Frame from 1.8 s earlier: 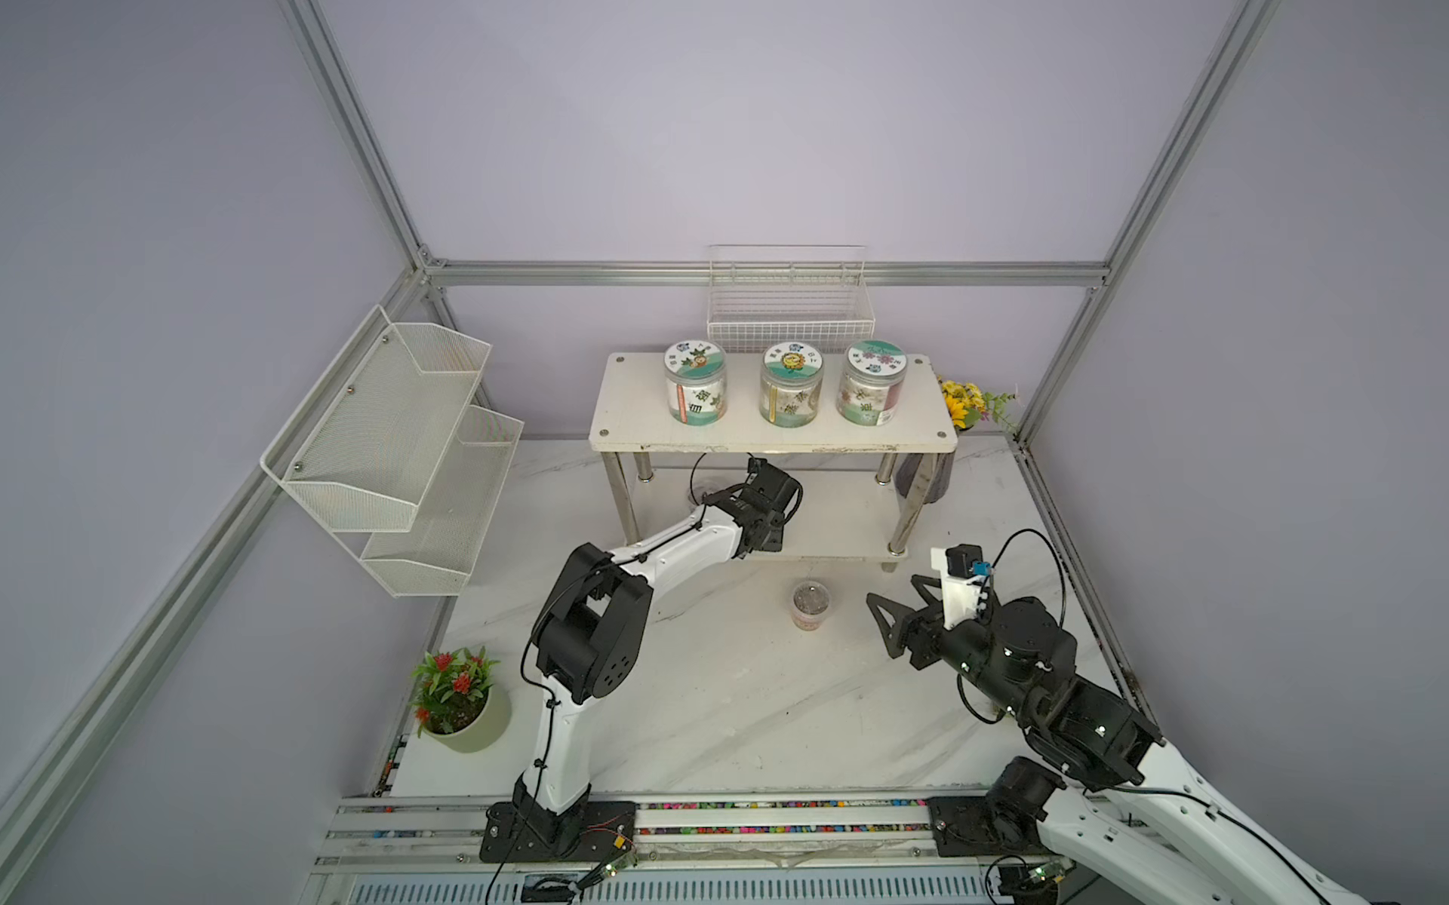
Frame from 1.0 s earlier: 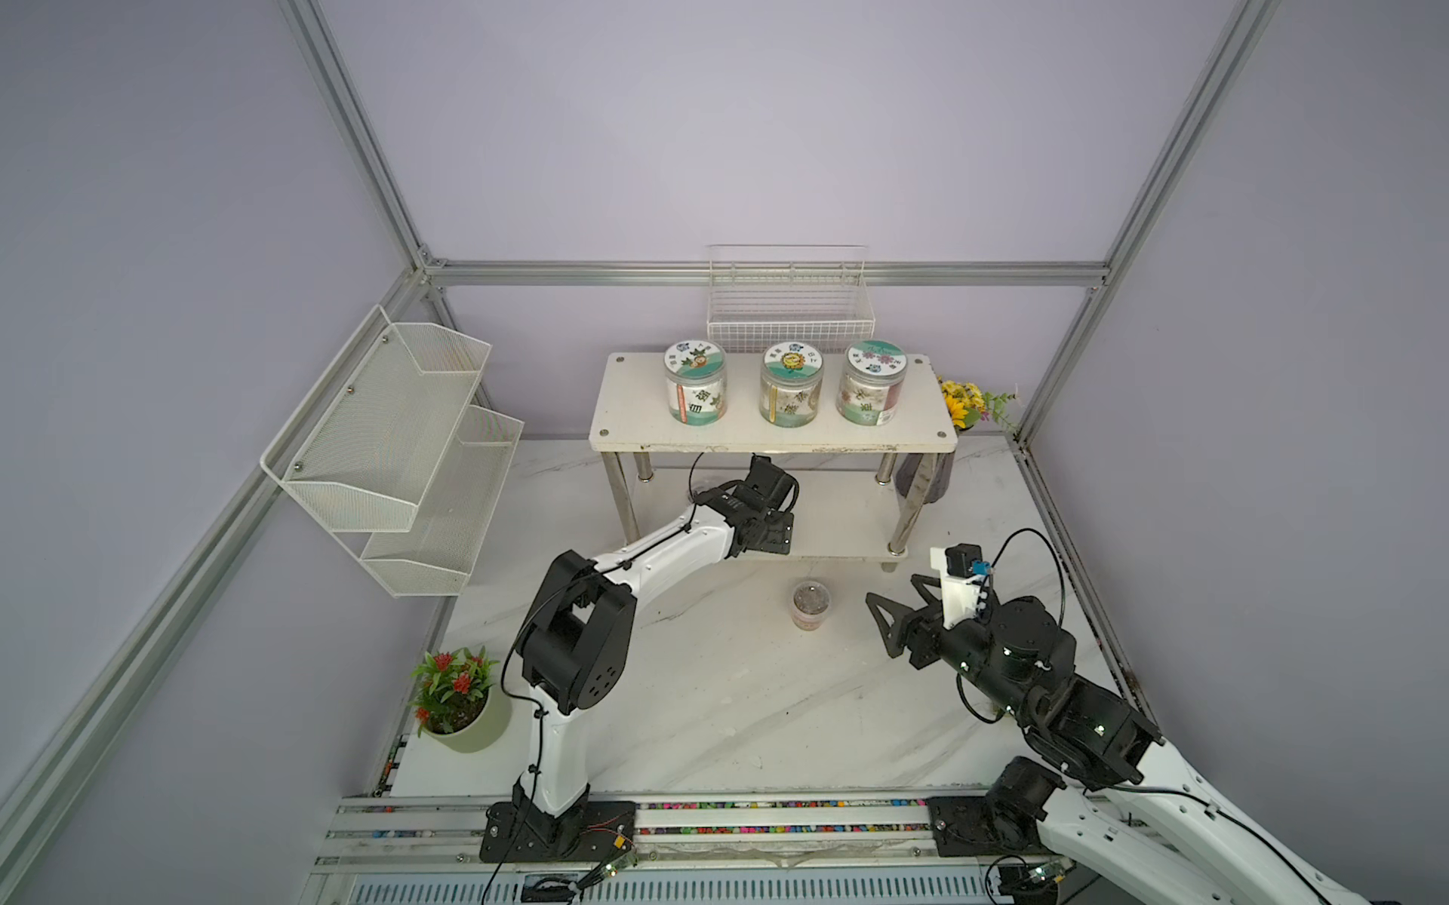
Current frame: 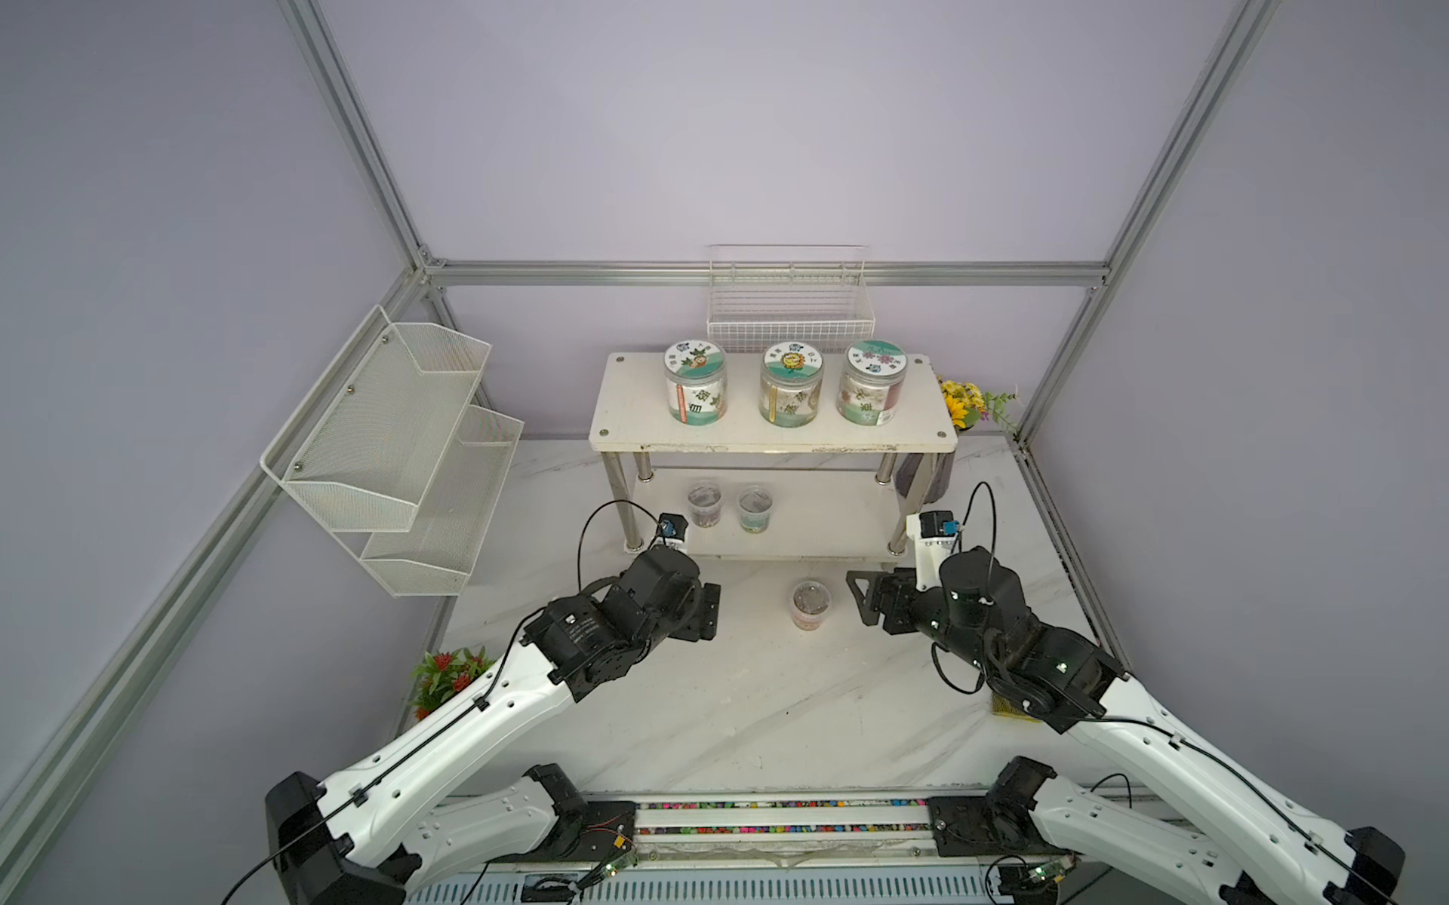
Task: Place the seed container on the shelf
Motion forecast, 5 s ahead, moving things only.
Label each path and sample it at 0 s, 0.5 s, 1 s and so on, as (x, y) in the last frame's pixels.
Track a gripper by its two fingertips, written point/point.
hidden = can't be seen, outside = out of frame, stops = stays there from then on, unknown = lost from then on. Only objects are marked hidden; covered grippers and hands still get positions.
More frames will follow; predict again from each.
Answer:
robot's left gripper: (659, 585)/(715, 595) (618, 588)/(681, 593) (604, 599)/(669, 602) (607, 601)/(671, 602) (603, 603)/(667, 603) stops
robot's right gripper: (848, 576)/(894, 574) (820, 600)/(864, 604) (801, 602)/(847, 608) (792, 596)/(845, 602) (788, 601)/(843, 606) stops

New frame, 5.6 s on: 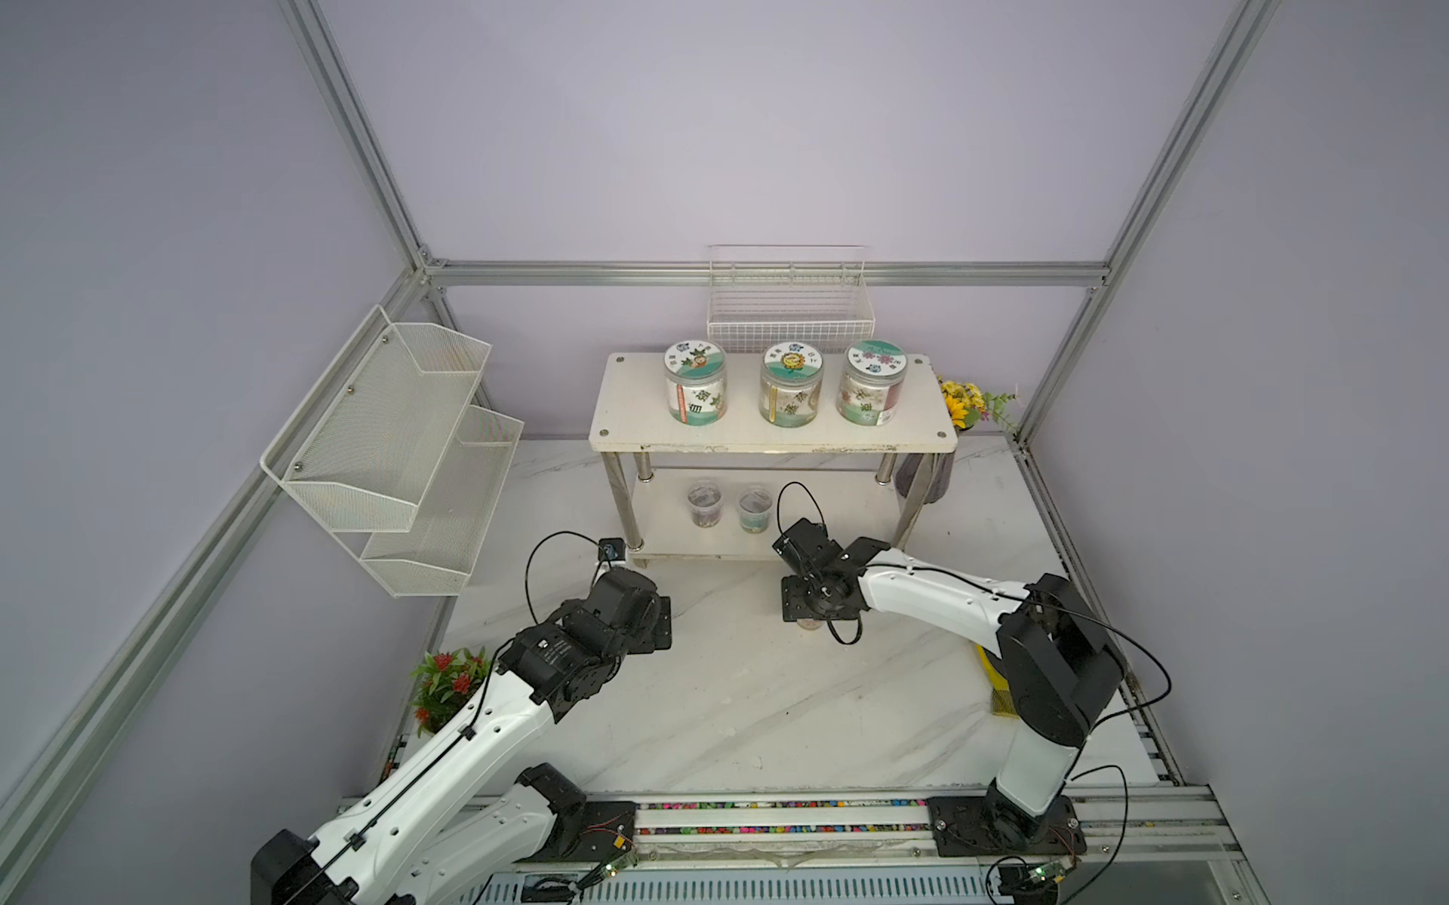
robot's right gripper: (790, 605)/(832, 605) (793, 599)/(834, 599) (798, 588)/(839, 588) (795, 576)/(836, 573) (801, 563)/(842, 561) (805, 545)/(845, 544) (803, 536)/(842, 535) (799, 532)/(839, 530) (795, 531)/(839, 529) (792, 532)/(843, 529) (805, 538)/(859, 535)

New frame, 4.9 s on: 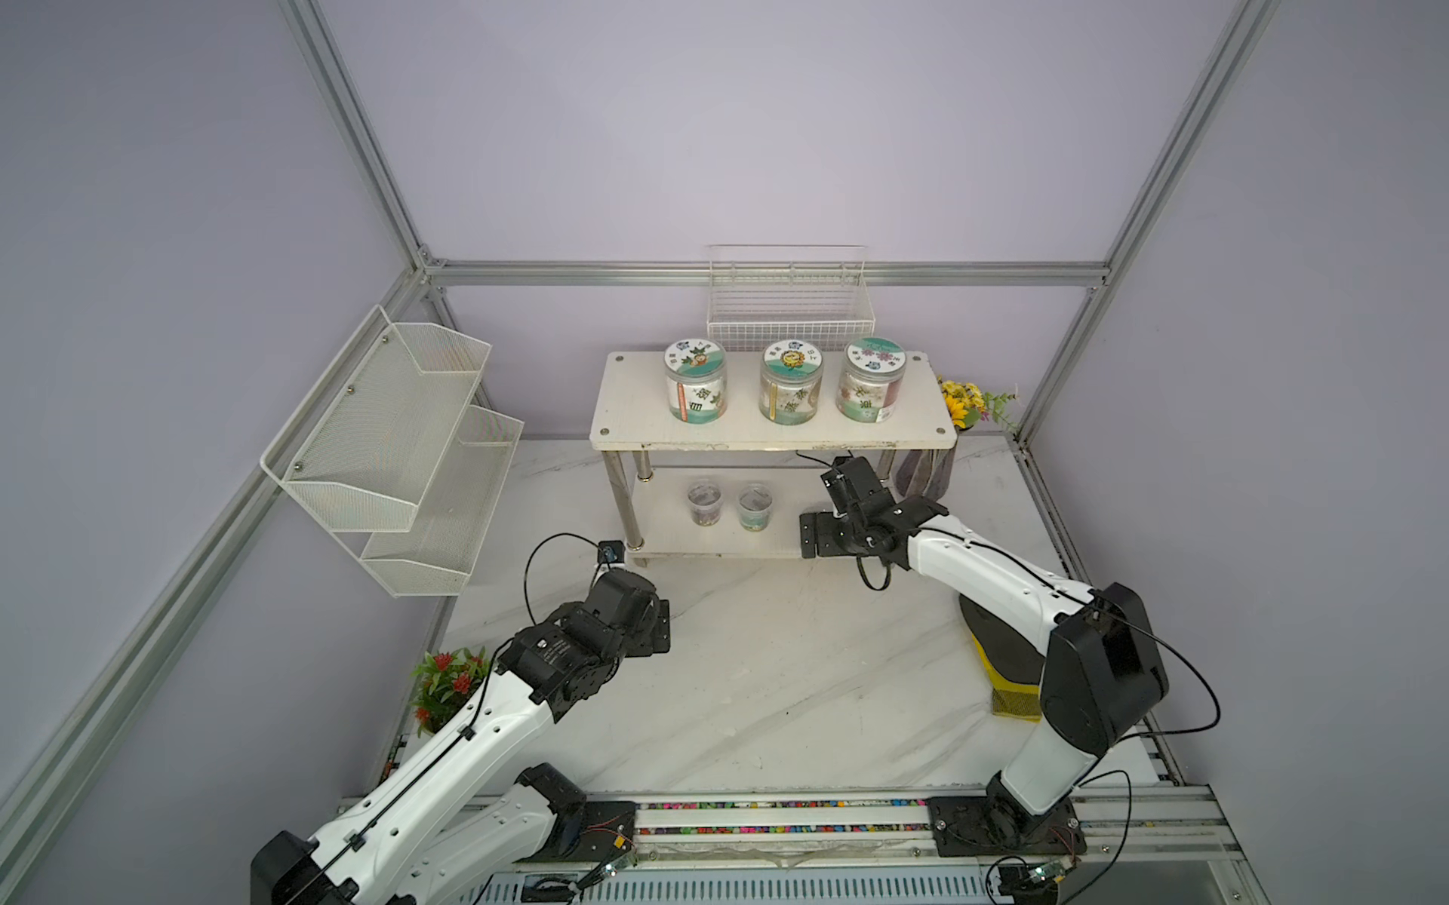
robot's right gripper: (805, 535)/(859, 532) (814, 571)/(863, 563) (810, 573)/(853, 559) (809, 563)/(848, 546) (807, 556)/(843, 540) (804, 546)/(836, 532) (801, 535)/(830, 523) stops

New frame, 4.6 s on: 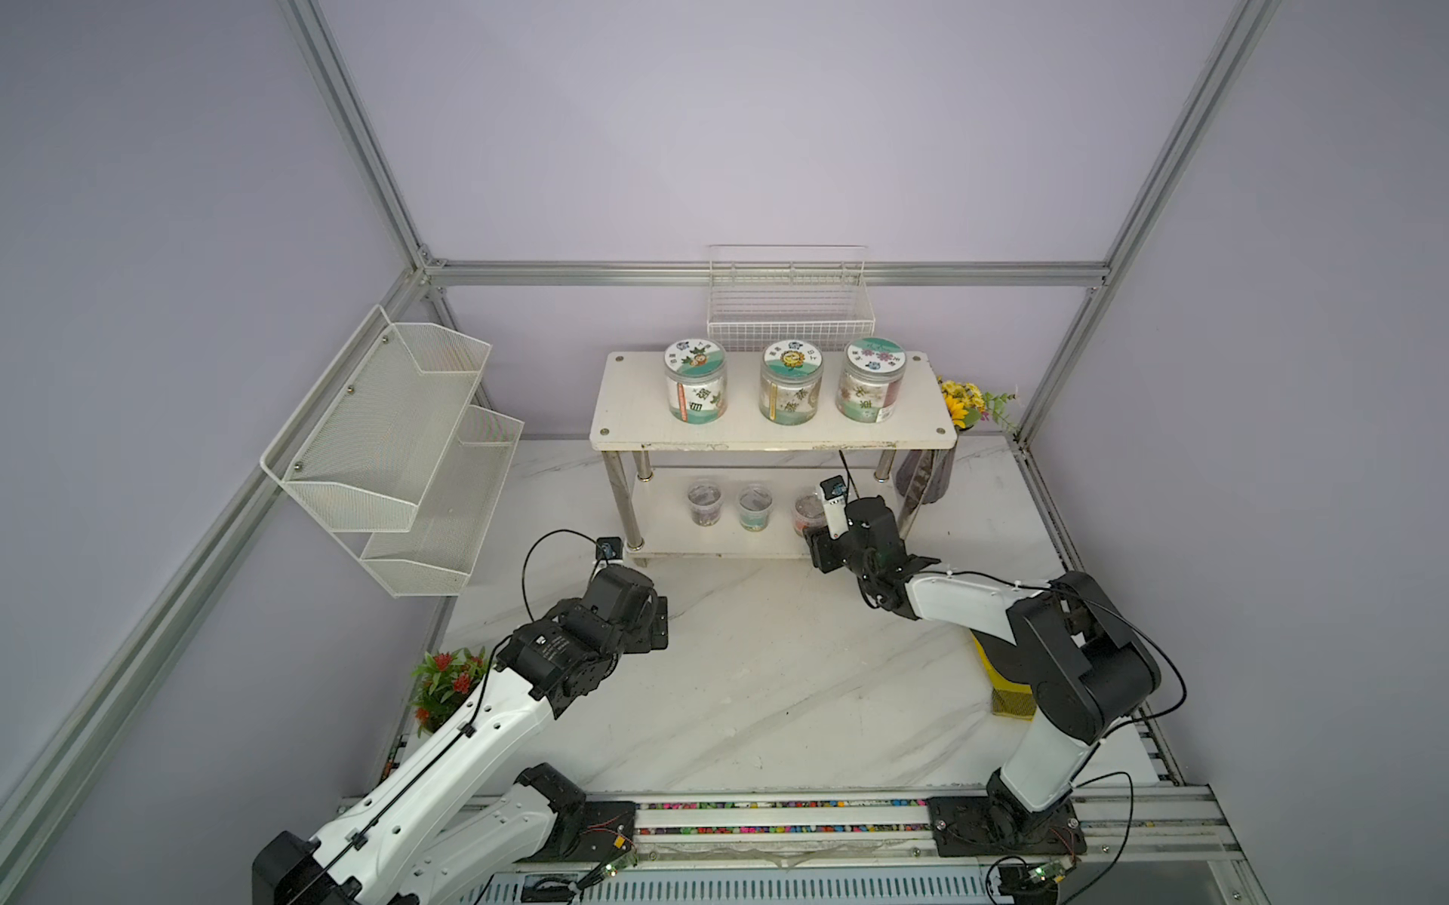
robot's left gripper: (590, 611)/(656, 610) (590, 611)/(655, 609) (590, 611)/(655, 609) (589, 610)/(654, 608) (589, 610)/(654, 608) (589, 610)/(654, 608) (587, 610)/(653, 607) (576, 609)/(643, 606) (546, 603)/(614, 590) (543, 600)/(609, 583) (523, 603)/(586, 578)
robot's right gripper: (805, 531)/(835, 519) (803, 529)/(832, 517) (801, 529)/(830, 518) (799, 521)/(827, 510) (797, 519)/(825, 508) (797, 522)/(827, 510) (802, 528)/(838, 514) (797, 566)/(834, 548) (840, 569)/(884, 569) (876, 574)/(920, 583) (943, 545)/(994, 562)

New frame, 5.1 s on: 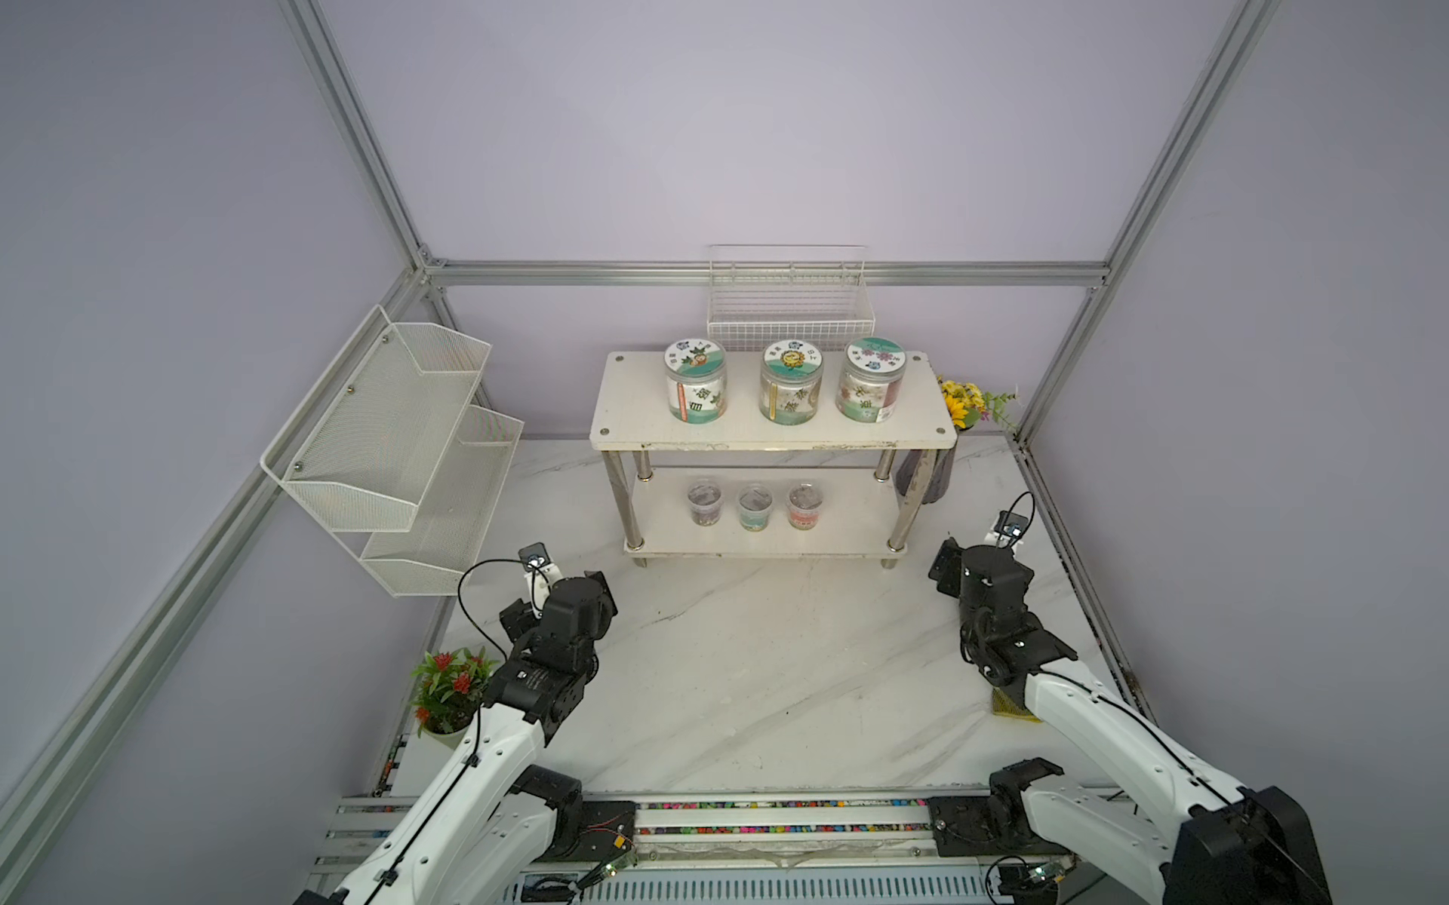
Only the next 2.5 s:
robot's left gripper: (523, 600)/(586, 576) (500, 594)/(560, 565) (495, 604)/(554, 576) (510, 587)/(568, 566) (534, 566)/(590, 553) (541, 558)/(597, 549)

